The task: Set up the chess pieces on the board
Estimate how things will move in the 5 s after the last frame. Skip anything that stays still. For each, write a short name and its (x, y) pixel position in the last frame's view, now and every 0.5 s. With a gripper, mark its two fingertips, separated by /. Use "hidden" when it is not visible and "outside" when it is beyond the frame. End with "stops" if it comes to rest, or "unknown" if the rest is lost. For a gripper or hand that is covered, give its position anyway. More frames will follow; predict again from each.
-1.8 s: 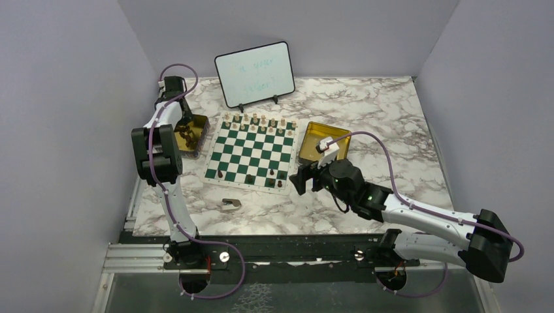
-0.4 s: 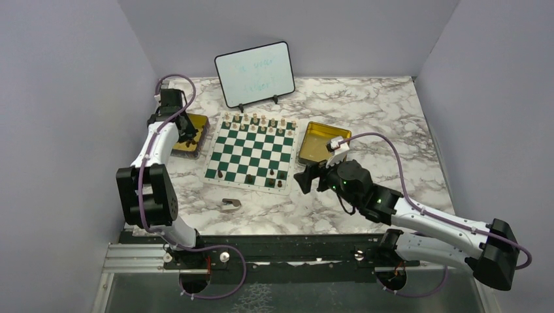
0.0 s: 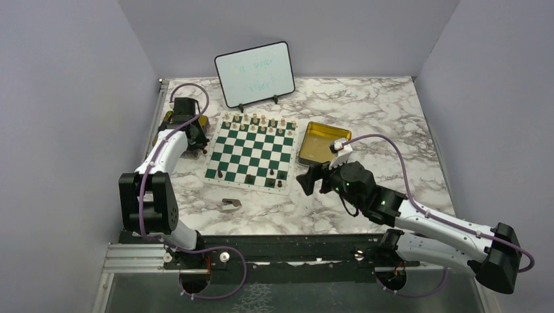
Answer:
short dark chess piece: (204, 152) (209, 164) (210, 171) stops
robot's left gripper: (201, 146)/(203, 146) (208, 159)/(209, 158) (207, 167)/(209, 167) (208, 168)/(209, 168) (207, 168)/(210, 167) (206, 169)/(213, 167) (198, 147)/(211, 142) (181, 135)/(188, 131) (174, 125)/(179, 122) (174, 125)/(179, 122) (176, 129)/(181, 126)

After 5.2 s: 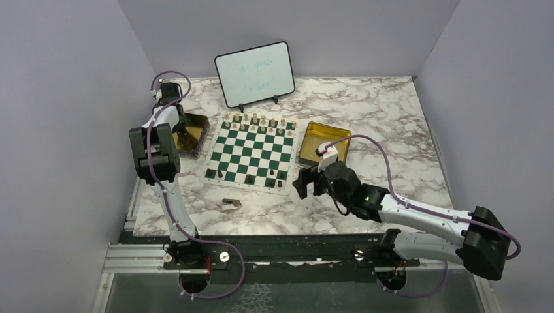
dark chess piece: (183, 132) (183, 128) (183, 124) (197, 127) (212, 132) (226, 136) (237, 138) (237, 138) (238, 138) (239, 138) (243, 140)
robot's left gripper: (176, 130)/(182, 127) (179, 129)/(182, 128) (177, 123)/(181, 121) (186, 123)/(189, 121) (206, 130)/(209, 127) (226, 135)/(228, 132) (236, 138)/(237, 135) (236, 137)/(238, 134) (237, 137)/(238, 134) (236, 138)/(238, 133) (227, 140)/(235, 131)
robot's right gripper: (294, 182)/(316, 172) (293, 181)/(315, 171) (294, 179)/(316, 169) (297, 176)/(319, 169) (295, 170)/(315, 163) (273, 152)/(290, 147) (251, 147)/(266, 136) (236, 146)/(250, 136) (230, 142)/(240, 136) (234, 139)/(237, 137) (245, 142)/(248, 141)

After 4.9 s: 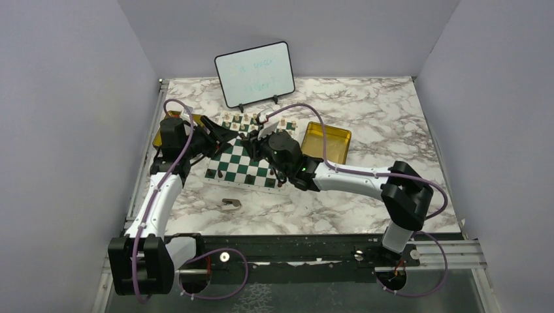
dark chess piece: (241, 138) (245, 149) (241, 164) (240, 172) stops
robot's left gripper: (231, 142)/(238, 133) (207, 144)/(226, 132) (185, 145)/(206, 132) (174, 147)/(195, 132) (167, 153)/(187, 135) (167, 153)/(187, 135) (167, 153)/(187, 135) (170, 152)/(191, 135) (176, 151)/(198, 137) (190, 144)/(212, 134) (191, 130)/(209, 123)
robot's right gripper: (242, 141)/(246, 139) (241, 146)/(245, 144) (239, 167)/(242, 165) (236, 173)/(238, 171) (239, 176)/(242, 174) (238, 177)/(241, 175) (236, 178)/(242, 175) (233, 178)/(243, 173) (238, 171)/(254, 163) (263, 166)/(286, 155) (291, 162)/(316, 152)

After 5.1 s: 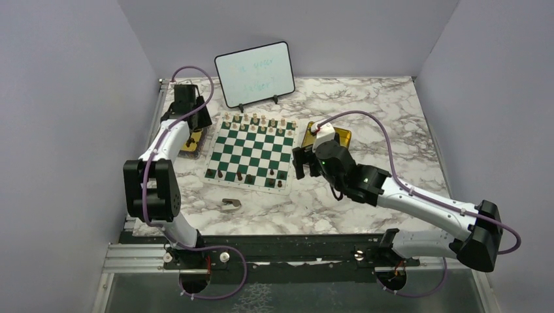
dark chess piece: hidden (182, 131) (182, 131) (182, 130) (184, 125) (194, 123) (215, 124) (249, 140) (268, 152) (272, 155) (272, 155)
robot's left gripper: (190, 126)/(205, 121) (172, 122)/(181, 118) (172, 124)/(180, 121) (176, 130)/(182, 127) (179, 128)/(182, 127) (183, 109)/(186, 108) (215, 120)/(217, 119) (255, 138)/(257, 138) (268, 152)/(270, 153) (272, 156)/(273, 157) (272, 156)/(273, 158)
robot's right gripper: (294, 161)/(320, 151) (297, 165)/(321, 155) (295, 166)/(318, 155) (293, 165)/(316, 154) (293, 165)/(316, 154) (289, 162)/(312, 154) (286, 160)/(308, 154) (284, 145)/(298, 142) (275, 143)/(283, 140) (270, 151)/(276, 150) (271, 151)/(273, 151)

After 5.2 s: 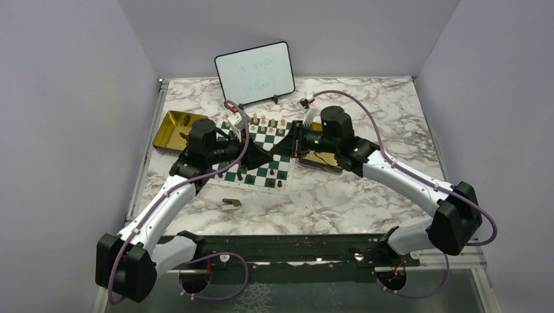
dark chess piece: (272, 155) (275, 155) (275, 157) (267, 165) (261, 173) (260, 178) stops
robot's left gripper: (270, 153)/(274, 158) (259, 148)/(274, 158) (229, 137)/(252, 136) (216, 142)/(236, 132) (202, 145)/(223, 134) stops
robot's right gripper: (272, 151)/(273, 151) (278, 146)/(280, 146) (278, 148)/(280, 147) (268, 161)/(269, 159) (257, 171)/(258, 169) (256, 175)/(257, 173) (256, 176)/(258, 174) (257, 177)/(259, 175) (258, 178)/(259, 176) (256, 181)/(261, 174) (252, 179)/(265, 165)

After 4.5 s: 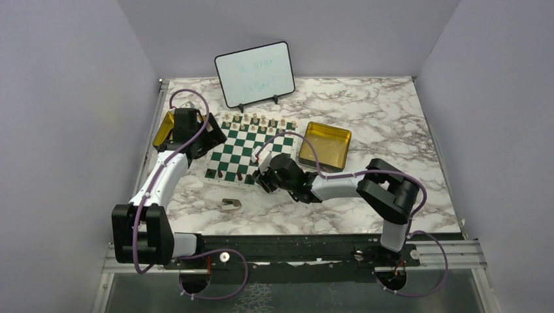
tall dark chess piece: hidden hidden hidden hidden (189, 139) (189, 139) (189, 139) (188, 133) (187, 125) (192, 119) (210, 123)
robot's left gripper: (204, 148)/(225, 137) (203, 146)/(224, 136) (196, 138)/(218, 128) (173, 132)/(186, 123) (174, 136)/(180, 132) (176, 134)/(182, 129) (180, 137)/(185, 132) (181, 133)/(183, 132) (177, 114)/(179, 112) (184, 108)/(186, 106) (206, 116)/(208, 115)
robot's right gripper: (256, 181)/(261, 174) (253, 179)/(265, 166) (255, 168)/(274, 150) (267, 166)/(288, 150) (268, 169)/(288, 153) (267, 173)/(286, 156) (267, 173)/(286, 156) (269, 171)/(289, 156) (269, 167)/(291, 154) (270, 170)/(291, 157) (265, 167)/(283, 155)

